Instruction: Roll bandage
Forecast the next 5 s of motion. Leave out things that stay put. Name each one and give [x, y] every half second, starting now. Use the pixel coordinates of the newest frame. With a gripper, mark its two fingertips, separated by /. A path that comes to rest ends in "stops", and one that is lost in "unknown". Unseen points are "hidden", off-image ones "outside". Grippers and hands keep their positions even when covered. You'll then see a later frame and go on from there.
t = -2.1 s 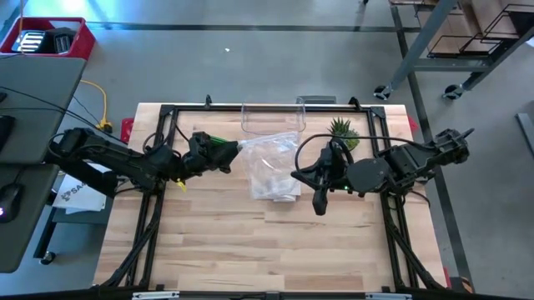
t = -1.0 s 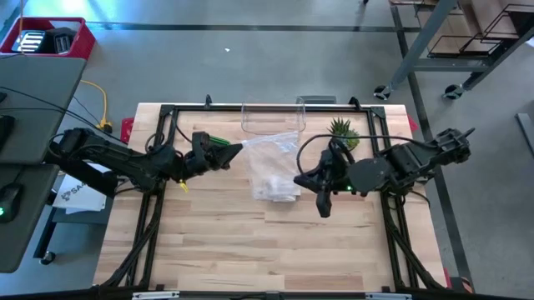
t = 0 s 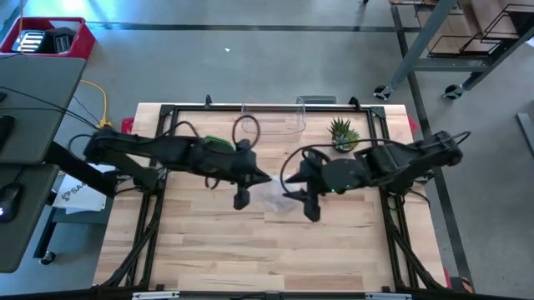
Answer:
robot's left gripper: [271, 178]/[271, 179] [276, 180]/[276, 180] [277, 181]/[277, 181] [279, 183]/[279, 183] [279, 182]/[279, 182] [279, 182]/[279, 182] [272, 178]/[272, 178] [264, 172]/[264, 172] [268, 183]/[267, 192] [278, 176]/[276, 192] [278, 182]/[277, 188]

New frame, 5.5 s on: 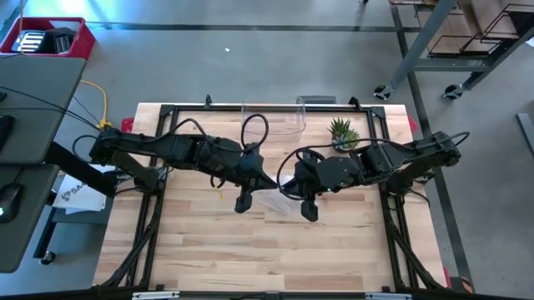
clear plastic zip bag: [279, 195] [278, 192] [277, 191] [276, 190] [276, 190] [276, 190] [275, 189] [269, 187] [259, 187] [243, 195] [235, 226]
robot's left gripper: [277, 186]/[277, 186] [273, 184]/[273, 184] [274, 183]/[274, 183] [274, 180]/[274, 180] [275, 179]/[275, 179] [275, 178]/[275, 178] [271, 173]/[271, 173] [252, 171]/[252, 171] [235, 176]/[235, 176] [227, 187]/[227, 187] [222, 220]/[222, 220]
robot's right gripper: [282, 191]/[282, 190] [284, 186]/[284, 186] [281, 187]/[283, 175] [278, 189]/[279, 180] [278, 185]/[279, 177] [278, 186]/[279, 181] [281, 184]/[281, 183] [288, 190]/[288, 190] [287, 190]/[288, 188] [293, 194]/[296, 185] [307, 207]/[310, 198]

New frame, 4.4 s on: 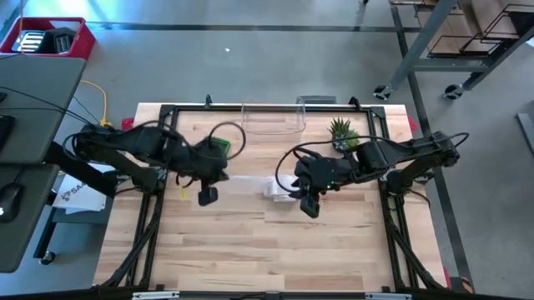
clear plastic zip bag: [246, 185] [235, 226] [234, 229] [241, 231] stops
robot's left gripper: [228, 178]/[228, 178] [222, 223]/[222, 223] [220, 205]/[221, 209] [219, 193]/[222, 204] [234, 181]/[239, 190] [249, 176]/[254, 181] [249, 158]/[256, 164] [241, 151]/[248, 156] [248, 165]/[254, 170] [255, 182]/[262, 186] [262, 192]/[268, 195]
robot's right gripper: [290, 194]/[292, 185] [306, 203]/[309, 194] [303, 208]/[307, 200] [310, 193]/[318, 189] [291, 196]/[298, 197] [291, 192]/[298, 190] [294, 208]/[306, 197] [298, 199]/[316, 199] [296, 185]/[314, 187] [294, 185]/[309, 187] [282, 188]/[296, 190]

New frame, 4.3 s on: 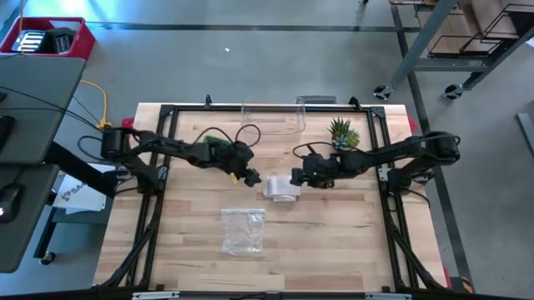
white bandage: [282, 188] [283, 189] [284, 190] [284, 190] [284, 189] [284, 187] [284, 187] [284, 187] [285, 189] [294, 192] [303, 194]
robot's left gripper: [254, 177]/[260, 181] [259, 189]/[265, 193] [266, 191]/[272, 195] [285, 193]/[289, 198] [283, 192]/[288, 198] [279, 182]/[284, 189] [280, 180]/[286, 187] [281, 180]/[286, 187] [274, 183]/[278, 191] [247, 166]/[251, 174] [248, 174]/[253, 180]
robot's right gripper: [291, 183]/[307, 185] [286, 186]/[300, 188] [280, 187]/[294, 190] [278, 187]/[291, 190] [278, 189]/[291, 190] [276, 186]/[288, 189] [276, 185]/[288, 188] [283, 187]/[284, 187] [281, 188]/[282, 188] [283, 175]/[285, 175] [298, 193]/[300, 193]

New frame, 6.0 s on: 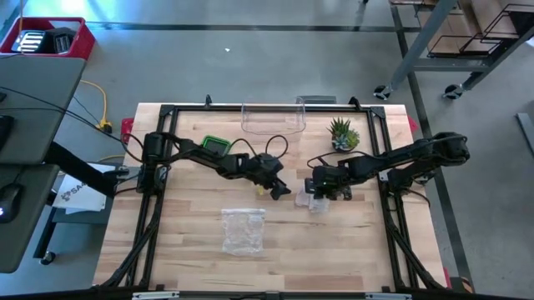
white bandage: [313, 197] [309, 197] [314, 200] [315, 201] [315, 202] [311, 204] [311, 206] [311, 206] [317, 201] [326, 195] [321, 194]
robot's left gripper: [286, 186]/[290, 192] [285, 191]/[289, 197] [285, 193]/[290, 199] [294, 197]/[295, 201] [295, 195]/[295, 196] [291, 199]/[291, 199] [290, 200]/[290, 200] [291, 199]/[291, 199] [292, 204]/[292, 204] [296, 199]/[296, 199] [298, 203]/[298, 203]
robot's right gripper: [315, 198]/[318, 199] [305, 197]/[309, 198] [315, 201]/[318, 202] [317, 201]/[319, 202] [315, 203]/[321, 204] [310, 203]/[319, 204] [313, 209]/[322, 210] [314, 213]/[323, 214] [327, 202]/[328, 202] [334, 195]/[335, 195] [325, 193]/[326, 193]

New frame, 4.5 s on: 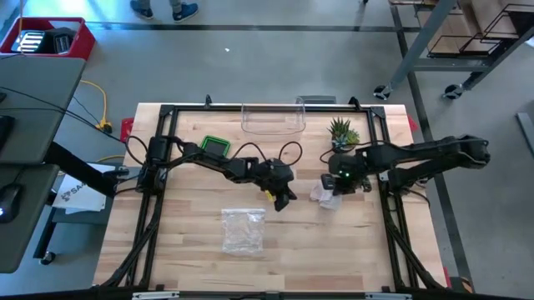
white bandage: [326, 195] [321, 194] [318, 191] [320, 191] [320, 191] [320, 191] [320, 191] [320, 191] [317, 191] [314, 191] [311, 192]
robot's left gripper: [296, 199]/[296, 199] [298, 203]/[298, 203] [298, 203]/[298, 203] [299, 196]/[299, 196] [297, 188]/[297, 188] [295, 182]/[295, 182] [298, 177]/[298, 177] [300, 185]/[300, 185] [300, 196]/[300, 196] stops
robot's right gripper: [334, 195]/[335, 195] [326, 194]/[327, 194] [314, 183]/[321, 185] [321, 178]/[328, 181] [344, 197]/[352, 199] [330, 193]/[336, 196] [335, 194]/[343, 198] [333, 189]/[340, 194] [323, 187]/[328, 193] [318, 186]/[322, 192] [314, 191]/[320, 196]

